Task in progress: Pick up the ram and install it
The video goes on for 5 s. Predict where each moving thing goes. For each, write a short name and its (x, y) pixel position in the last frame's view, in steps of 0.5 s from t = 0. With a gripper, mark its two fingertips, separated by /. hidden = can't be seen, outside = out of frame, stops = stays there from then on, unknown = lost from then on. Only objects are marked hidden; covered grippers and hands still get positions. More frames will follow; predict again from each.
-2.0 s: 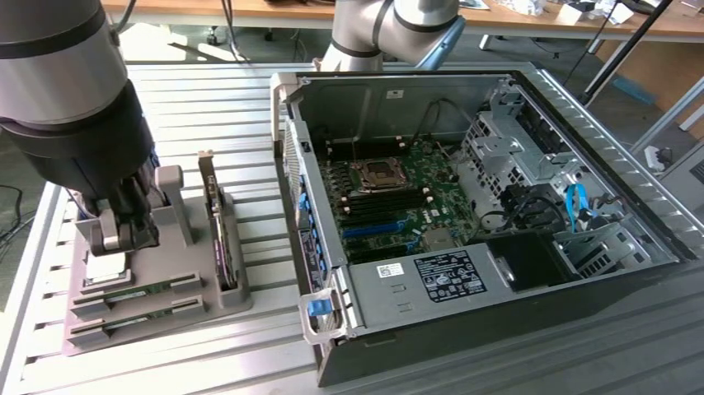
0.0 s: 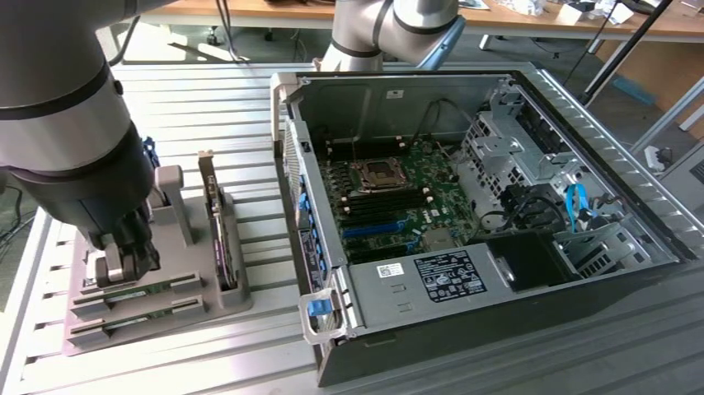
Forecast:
gripper: (149, 262)/(149, 263) (150, 268)/(150, 269) (151, 276)/(151, 277) (153, 284)/(153, 286) (154, 293)/(154, 295) (152, 298)/(153, 299) (149, 302)/(149, 303) (146, 307)/(146, 308) (144, 310)/(144, 311) stops

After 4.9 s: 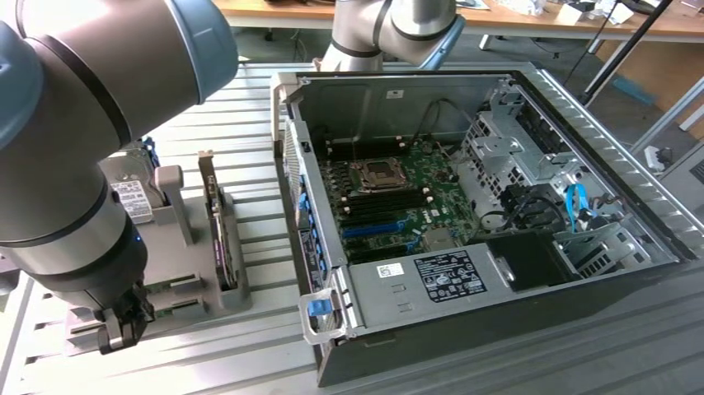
gripper: (144, 313)/(144, 315) (144, 313)/(144, 314) (144, 307)/(145, 321) (143, 303)/(145, 325) (144, 303)/(146, 326) (146, 305)/(148, 327) (147, 305)/(149, 327) (148, 304)/(149, 326) (148, 300)/(150, 322) (143, 299)/(144, 320) (143, 298)/(144, 319)

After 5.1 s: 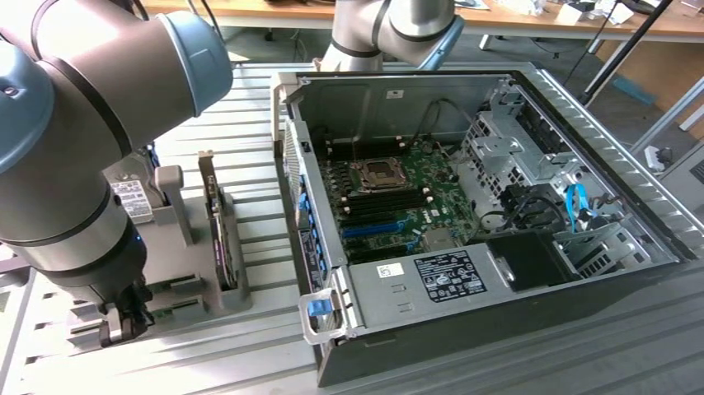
green RAM stick: (137, 318) (136, 314) (134, 310) (132, 306) (130, 302) (122, 295) (114, 288) (106, 281) (93, 266) (80, 249) (67, 229)
gripper: (143, 298)/(144, 319) (144, 307)/(144, 309) (140, 303)/(140, 305) (137, 299)/(137, 301) (133, 294)/(133, 296) (128, 288)/(129, 290) (122, 280)/(122, 282) (115, 271)/(115, 273) (104, 257)/(104, 259) (89, 237)/(89, 239) (77, 221)/(77, 223)

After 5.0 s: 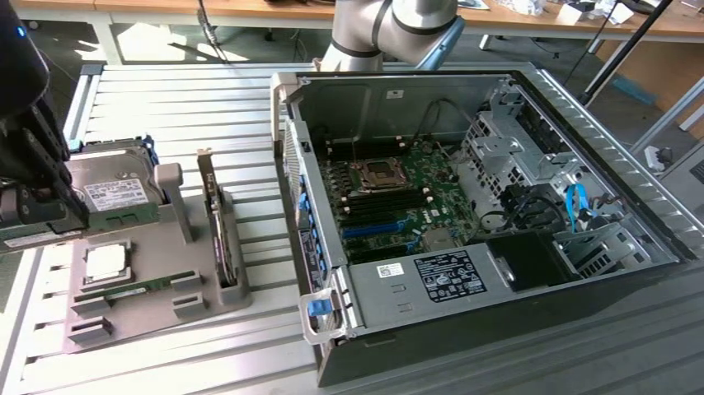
green RAM stick: (67, 229) (59, 214) (54, 204) (54, 202) (73, 201) (96, 199) (119, 197) (140, 195) (160, 194) (188, 191) (215, 189)
gripper: (77, 221)/(77, 223) (64, 204)/(63, 206) (54, 192)/(54, 194) (54, 192)/(54, 194) (84, 189)/(84, 191) (118, 186)/(118, 188) (139, 184)/(139, 186) (155, 183)/(155, 185) (175, 181)/(175, 183) (202, 178)/(202, 180) (231, 175)/(231, 177)

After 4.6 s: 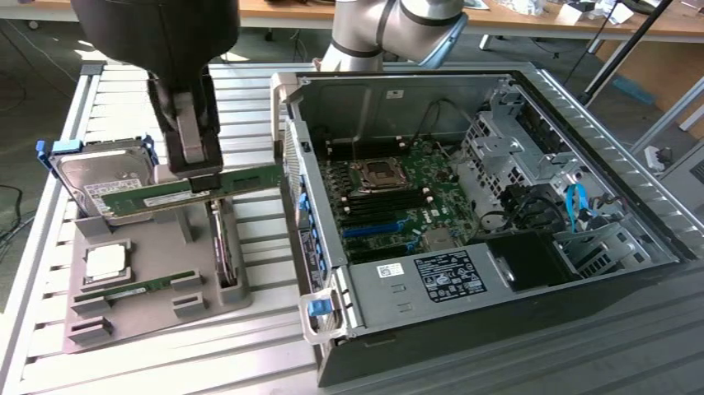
green RAM stick: (194, 191) (220, 189) (246, 186) (273, 183) (299, 181) (307, 180) (315, 179) (328, 178) (343, 176) (356, 174) (373, 173)
gripper: (208, 178)/(209, 180) (236, 175)/(236, 177) (262, 173)/(262, 174) (291, 170)/(291, 172) (316, 167)/(317, 169) (320, 167)/(321, 169) (325, 167)/(325, 169) (339, 166)/(339, 168) (353, 165)/(354, 166) (367, 163)/(368, 165) (386, 162)/(387, 163)

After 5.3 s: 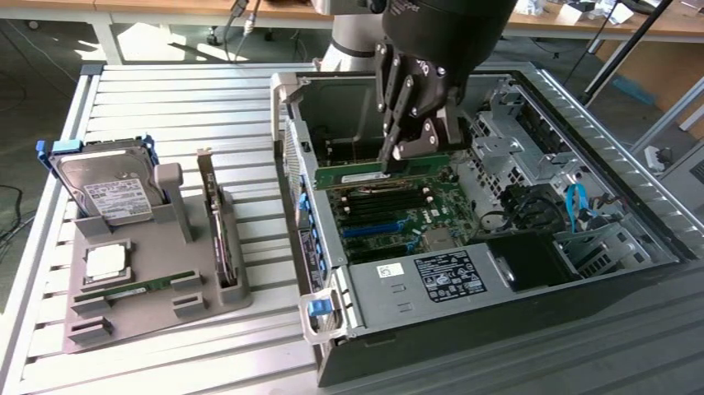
green RAM stick: (383, 172) (390, 172) (398, 171) (409, 171) (425, 169) (442, 168) (458, 166) (474, 165) (487, 162) (499, 157) (506, 153)
gripper: (395, 161)/(396, 163) (404, 160)/(405, 162) (412, 160)/(412, 162) (420, 159)/(421, 161) (435, 158)/(436, 160) (451, 157)/(452, 158) (468, 155)/(469, 157) (486, 153)/(487, 155) (502, 152)/(503, 153) (512, 147)/(513, 148) (520, 141)/(521, 142)

